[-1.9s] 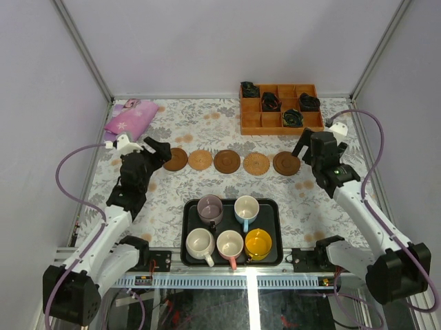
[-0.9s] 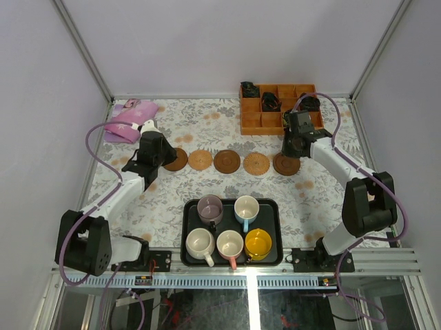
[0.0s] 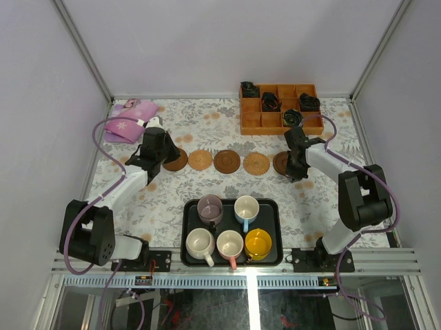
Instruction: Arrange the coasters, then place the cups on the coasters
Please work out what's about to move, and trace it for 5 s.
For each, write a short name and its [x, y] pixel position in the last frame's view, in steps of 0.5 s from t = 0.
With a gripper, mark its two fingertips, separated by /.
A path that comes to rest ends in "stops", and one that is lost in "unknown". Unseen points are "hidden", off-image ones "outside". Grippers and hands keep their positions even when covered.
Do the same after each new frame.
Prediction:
robot's right gripper: [292, 180]/[292, 180] [291, 181]/[291, 181] [291, 175]/[291, 175] [288, 179]/[288, 179] [270, 177]/[270, 177] [262, 176]/[262, 176] [257, 178]/[257, 178] [258, 177]/[258, 177] stops

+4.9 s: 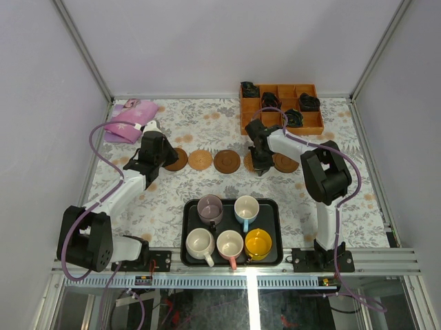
robot's left gripper: [175, 153]/[176, 152] [176, 152]/[178, 151] [166, 156]/[182, 149] [165, 160]/[185, 153] [166, 165]/[185, 157] stops
robot's right gripper: [260, 174]/[260, 174] [263, 162]/[268, 162] [270, 179]/[288, 178] [263, 197]/[288, 195] [246, 215]/[270, 208] [238, 223]/[262, 216] [240, 228]/[261, 222] [245, 225]/[253, 223] [251, 225]/[254, 224] [257, 203]/[260, 202] [282, 174]/[285, 174]

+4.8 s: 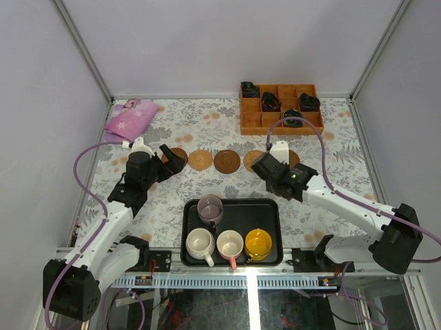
light blue mug: hidden hidden hidden hidden hidden hidden [293, 142] [292, 146] [291, 150] stops
robot's left gripper: [165, 168]/[184, 159] [167, 159]/[186, 149] [168, 153]/[187, 143] [168, 153]/[187, 143] [167, 152]/[186, 141] [166, 151]/[186, 140] [167, 148]/[186, 138] stops
robot's right gripper: [274, 182]/[277, 182] [294, 162]/[297, 162] [295, 149]/[298, 149] [294, 150]/[297, 150] [293, 151]/[296, 151] [295, 151]/[297, 151] [291, 162]/[294, 162] [291, 169]/[293, 170] [290, 167]/[292, 167] [289, 168]/[292, 168] [285, 169]/[295, 169]

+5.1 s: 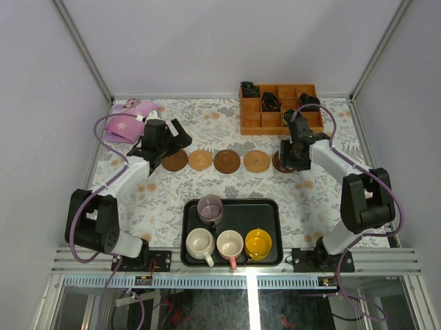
yellow mug: [258, 245] [258, 245] [258, 245] [258, 245] [258, 245] [258, 245] [258, 245] [257, 243] [256, 242] [263, 237] [266, 233]
robot's left gripper: [170, 148]/[189, 138] [170, 148]/[189, 138] [169, 148]/[188, 137] [168, 148]/[188, 138] [170, 152]/[190, 143] [170, 157]/[189, 148] stops
robot's right gripper: [283, 169]/[297, 169] [282, 167]/[305, 168] [277, 167]/[302, 166] [270, 190]/[295, 187] [264, 220]/[289, 217] [256, 248]/[279, 238] [251, 253]/[274, 244] [248, 256]/[271, 247] [244, 256]/[267, 248] [259, 243]/[285, 238] [268, 242]/[290, 240]

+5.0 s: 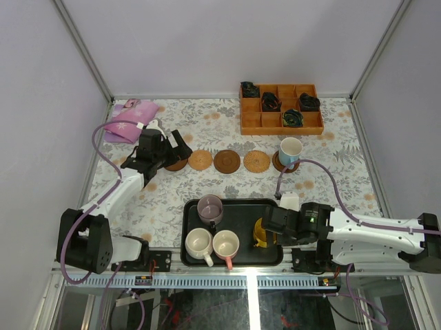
yellow mug: [266, 233] [264, 227] [255, 220] [251, 217] [250, 217] [250, 217] [250, 217] [251, 216] [253, 214] [255, 213] hidden
robot's right gripper: [269, 242]/[290, 240] [277, 238]/[289, 237] [272, 216]/[283, 217] [265, 201]/[279, 202] [258, 215]/[283, 212] [247, 229]/[271, 223] [247, 235]/[267, 229] [252, 233]/[262, 230] [255, 231]/[258, 230] [261, 230]/[264, 229] [263, 206]/[267, 206]

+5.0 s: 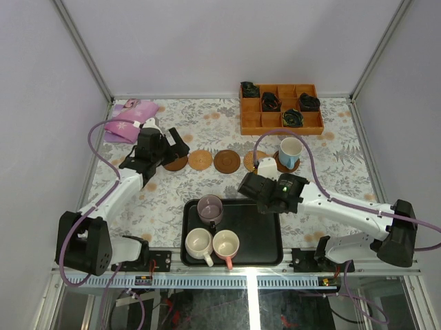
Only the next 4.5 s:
yellow mug: hidden hidden [263, 143] [267, 140] [271, 136] [274, 135] [274, 135] [274, 136] [270, 141] [265, 147]
robot's left gripper: [167, 156]/[187, 147] [158, 147]/[177, 137] [151, 146]/[168, 135] [148, 142]/[166, 130] [148, 142]/[166, 130] [149, 140]/[167, 128] [151, 137]/[169, 125] [152, 138]/[170, 126] [154, 138]/[171, 126] [154, 134]/[172, 123]
robot's right gripper: [264, 204]/[268, 203] [265, 173]/[269, 173] [265, 162]/[268, 161] [270, 156]/[274, 155] [274, 154]/[277, 153] [276, 152]/[280, 151] [277, 152]/[280, 152] [277, 153]/[280, 152] [271, 158]/[274, 158] [262, 164]/[265, 163]

